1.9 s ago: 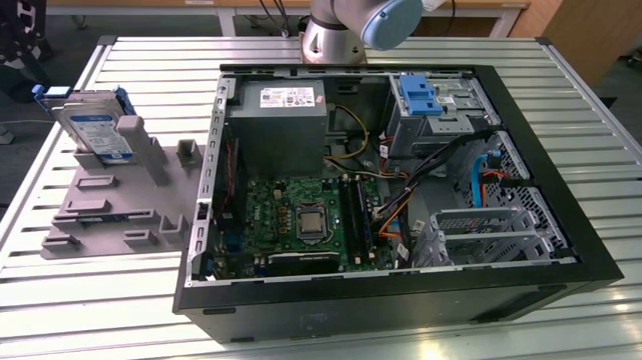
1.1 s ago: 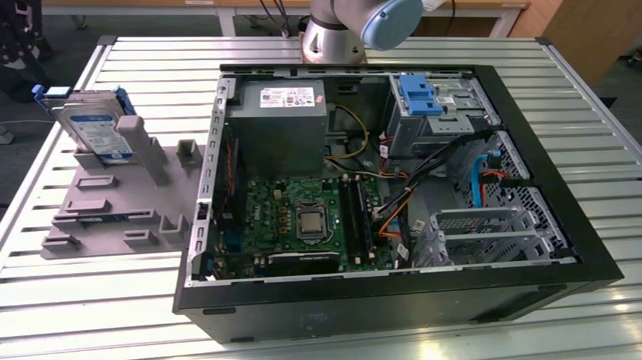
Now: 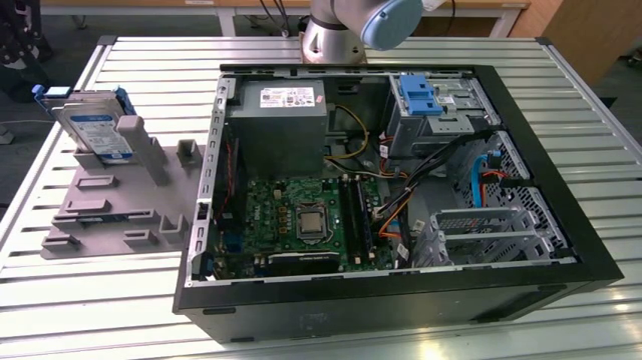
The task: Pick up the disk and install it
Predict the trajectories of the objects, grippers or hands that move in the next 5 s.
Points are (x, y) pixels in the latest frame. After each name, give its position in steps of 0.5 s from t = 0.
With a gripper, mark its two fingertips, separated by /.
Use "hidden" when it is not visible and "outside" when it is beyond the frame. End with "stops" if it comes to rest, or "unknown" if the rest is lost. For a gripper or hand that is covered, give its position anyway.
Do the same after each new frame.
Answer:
gripper: (42, 83)/(42, 83) (47, 79)/(38, 88) (53, 74)/(41, 86) (55, 75)/(43, 90) (58, 75)/(42, 97) (60, 79)/(44, 101) stops

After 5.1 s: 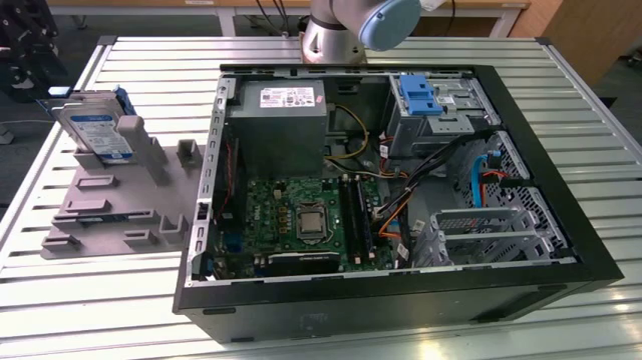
gripper: (63, 79)/(47, 101) (65, 81)/(51, 103) (64, 84)/(52, 106) (64, 86)/(51, 108) (64, 86)/(51, 108) (64, 86)/(51, 108) (64, 86)/(51, 108) (63, 87)/(53, 108) (64, 88)/(54, 109) stops

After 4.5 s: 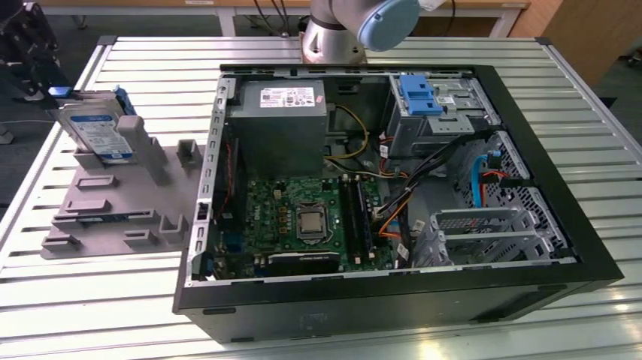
gripper: (65, 90)/(55, 112) (64, 93)/(54, 114) (66, 95)/(56, 116) (68, 96)/(57, 118) (68, 96)/(57, 118) (68, 96)/(57, 118) (68, 97)/(57, 118) (68, 99)/(59, 117) (69, 99)/(60, 117) (71, 101)/(62, 118) (72, 104)/(62, 122)

